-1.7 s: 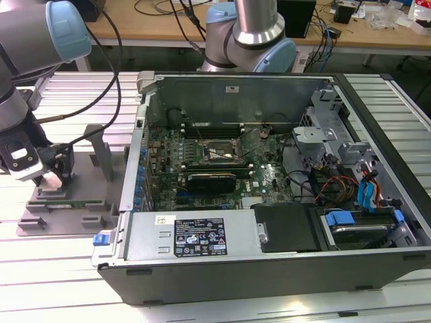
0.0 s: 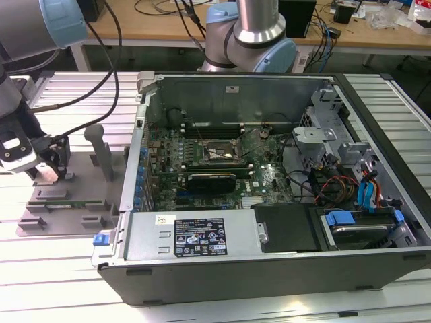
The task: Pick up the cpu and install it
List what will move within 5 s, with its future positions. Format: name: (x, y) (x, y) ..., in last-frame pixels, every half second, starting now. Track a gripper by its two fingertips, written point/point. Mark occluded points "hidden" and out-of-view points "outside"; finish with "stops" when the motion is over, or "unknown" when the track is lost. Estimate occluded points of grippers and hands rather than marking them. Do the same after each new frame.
silver square CPU chip: (46, 174) (45, 173) (44, 171) (42, 170) (41, 168) (38, 166) (36, 162) (32, 156) (28, 149) (24, 143) (20, 137)
gripper: (67, 179)/(44, 180) (67, 179)/(44, 180) (66, 177)/(43, 179) (64, 174)/(41, 176) (63, 172)/(39, 174) (61, 169)/(37, 171) (59, 166)/(35, 167) (56, 160)/(31, 162) (52, 155)/(27, 156) (48, 148)/(22, 149) (45, 143)/(18, 144)

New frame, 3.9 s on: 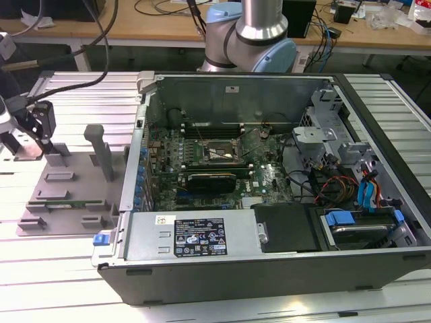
silver square CPU chip: (28, 150) (24, 144) (21, 138) (17, 132) (13, 125) (10, 117) (6, 110) (3, 102) (1, 98) hidden hidden
gripper: (53, 156)/(28, 158) (49, 149)/(23, 151) (46, 144)/(19, 145) (43, 139)/(16, 141) (40, 133)/(12, 135) (34, 124)/(6, 126) (31, 117)/(1, 119) (26, 109)/outside (22, 102)/outside (19, 97)/outside (15, 90)/outside

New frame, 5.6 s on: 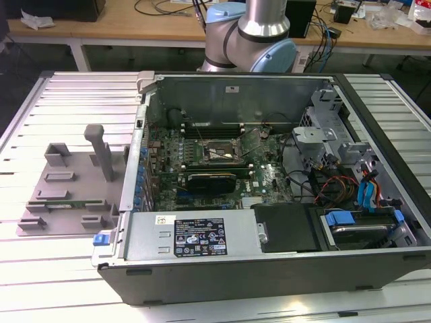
silver square CPU chip: hidden hidden hidden (7, 59) (19, 59) (38, 60) (54, 61) (71, 62) (88, 63) (102, 64) (112, 66)
gripper: (9, 80)/outside (5, 74)/outside (3, 71)/outside (26, 71)/outside (56, 71)/(23, 72) (69, 70)/(36, 72) (82, 70)/(49, 72) (93, 70)/(61, 72) (106, 71)/(74, 72) (126, 74)/(94, 75) (137, 76)/(106, 78)

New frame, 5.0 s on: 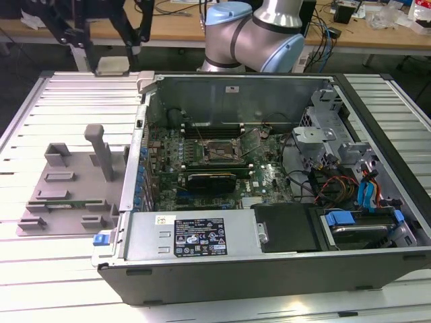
silver square CPU chip: (112, 66) (129, 73) (136, 77) (145, 81) (162, 88) (183, 96) (195, 103) (203, 108) (208, 112) (212, 114) (215, 116)
gripper: (137, 76)/(106, 78) (149, 81)/(118, 82) (154, 85)/(124, 87) (165, 90)/(135, 91) (180, 97)/(151, 98) (200, 103)/(172, 104) (211, 108)/(184, 109) (216, 114)/(190, 115) (221, 118)/(196, 119) (226, 120)/(202, 121) (231, 121)/(207, 122)

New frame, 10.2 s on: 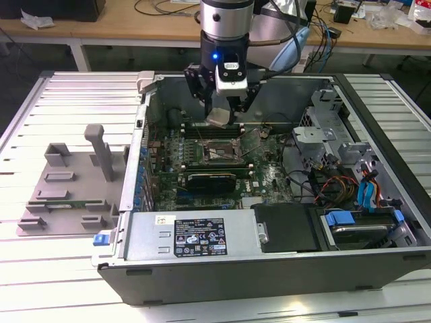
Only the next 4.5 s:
silver square CPU chip: (218, 117) (218, 118) (218, 118) (217, 119) (217, 119) (217, 119) (217, 120) (218, 122) (219, 125) (220, 128)
gripper: (231, 124)/(210, 118) (231, 125)/(211, 118) (230, 127)/(213, 117) (229, 128)/(214, 117) (228, 129)/(214, 117) (227, 130)/(216, 117) (226, 131)/(217, 117) (223, 132)/(219, 118) (225, 134)/(221, 120) (224, 139)/(221, 125)

